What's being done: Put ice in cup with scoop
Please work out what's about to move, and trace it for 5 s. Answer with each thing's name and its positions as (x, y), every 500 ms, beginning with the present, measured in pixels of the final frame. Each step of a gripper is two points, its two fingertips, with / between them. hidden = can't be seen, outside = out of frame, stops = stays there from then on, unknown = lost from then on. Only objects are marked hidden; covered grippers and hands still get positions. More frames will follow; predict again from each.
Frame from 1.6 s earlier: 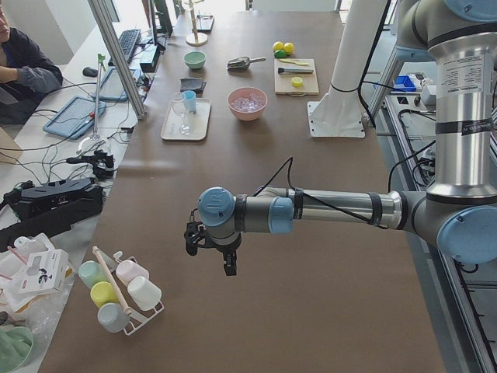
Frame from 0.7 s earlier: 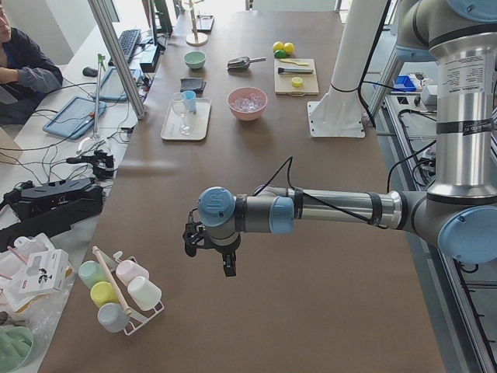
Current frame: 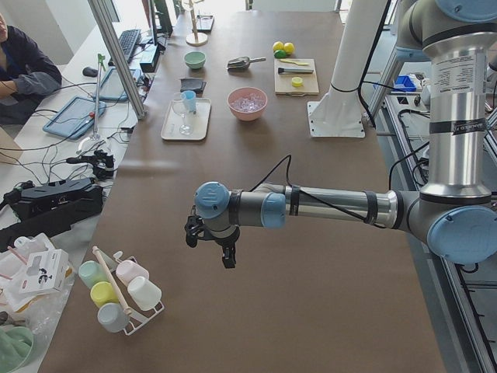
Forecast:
metal scoop: (241, 63) (241, 63) (241, 63) (241, 63) (241, 63) (241, 63) (241, 63) (241, 63) (241, 62) (239, 58) (236, 50)
robot's left gripper: (233, 262)/(233, 236) (233, 242)/(237, 219) (230, 206)/(239, 187) (245, 175)/(259, 160) (249, 159)/(265, 147) (252, 145)/(269, 136) (249, 134)/(266, 128) (241, 130)/(258, 130) (237, 122)/(254, 124) (238, 119)/(256, 120) (239, 119)/(257, 120)
robot's right gripper: (250, 7)/(248, 1) (244, 16)/(244, 11) (244, 36)/(246, 30) (246, 46)/(249, 41) (255, 55)/(257, 49) (258, 58)/(259, 51) (259, 61)/(259, 53) (260, 62)/(260, 55) (260, 61)/(260, 58) (260, 59)/(260, 57) (258, 52)/(258, 50)

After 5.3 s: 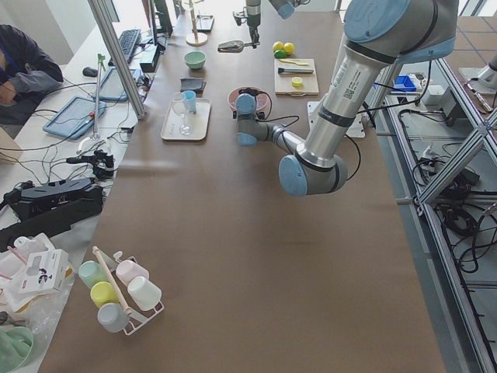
metal scoop: (234, 47) (235, 45) (236, 44) (241, 45) (238, 52) (239, 60) (241, 68) (243, 73) (245, 75) stops
robot's right gripper: (254, 46)/(253, 45) (249, 39)/(246, 37) (247, 27)/(244, 26) (247, 23)/(243, 23) (242, 27)/(238, 27) (240, 32)/(236, 32) (241, 41)/(237, 42) (245, 44)/(241, 44) (248, 46)/(244, 46) (249, 48)/(245, 49) (250, 50)/(246, 50)

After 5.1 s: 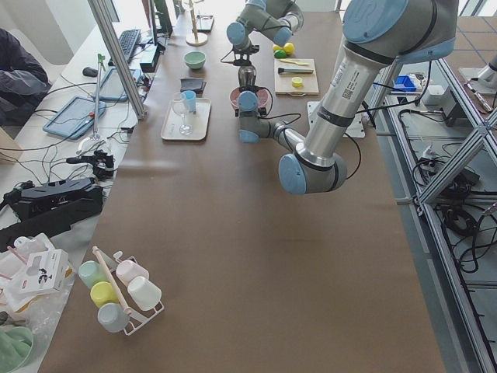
metal scoop: (247, 78) (245, 81) (244, 83) (242, 86) (241, 87) (240, 88) (238, 88) (237, 88) (237, 87) stops
robot's right gripper: (251, 50)/(247, 50) (250, 53)/(246, 53) (247, 55)/(243, 55) (247, 58)/(243, 58) (247, 61)/(243, 61) (246, 64)/(243, 64) (245, 68)/(241, 68) (247, 66)/(244, 65) (248, 68)/(244, 67) (249, 69)/(245, 68) (247, 74)/(244, 72)

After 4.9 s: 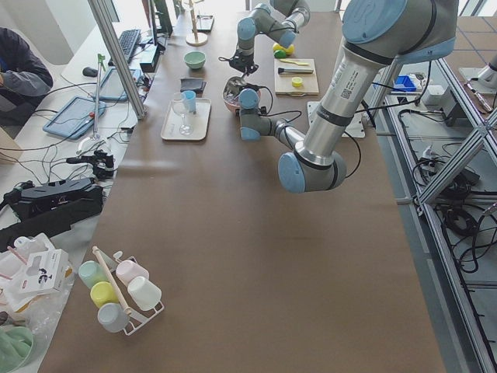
metal scoop: (234, 87) (231, 87) (229, 86) (222, 81) (212, 72) (204, 66) (201, 67) (201, 70) (205, 75) (204, 76) (201, 77)
robot's left gripper: (242, 115)/(259, 114) (242, 115)/(259, 114) (242, 115)/(259, 114) (242, 116)/(259, 115) (243, 117)/(260, 116) (243, 122)/(261, 119) (238, 131)/(257, 127) (230, 144)/(249, 138) (219, 170)/(236, 158) (215, 197)/(230, 181) (219, 235)/(228, 213)
robot's right gripper: (248, 72)/(244, 71) (247, 76)/(243, 74) (246, 78)/(243, 76) (243, 75)/(240, 73) (233, 68)/(230, 66) (223, 62)/(222, 60) (219, 60)/(217, 58) (226, 54)/(224, 52) (228, 60)/(227, 57) (225, 60)/(224, 58) (222, 59)/(220, 57)

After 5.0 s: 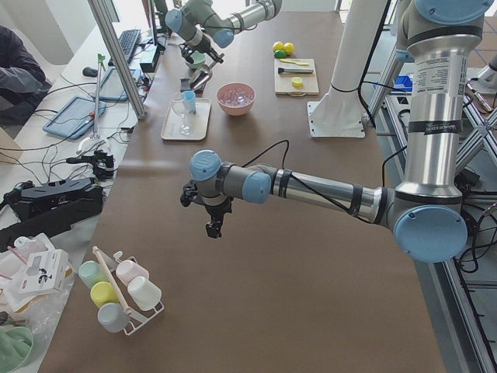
metal scoop: (201, 77) (203, 65) (204, 53) (209, 43) (222, 40) (228, 41) (230, 44) stops
robot's left gripper: (219, 235)/(228, 213) (219, 254)/(226, 229) (222, 264)/(227, 237) (223, 272)/(227, 244) (228, 280)/(230, 252) stops
robot's right gripper: (222, 59)/(220, 57) (220, 55)/(218, 53) (218, 41)/(216, 38) (232, 37)/(232, 35) (245, 37)/(245, 34) (250, 44)/(250, 42) (249, 46)/(249, 44) (249, 47)/(248, 45) (248, 49)/(248, 47) (246, 49)/(246, 40) (246, 49)/(246, 40)

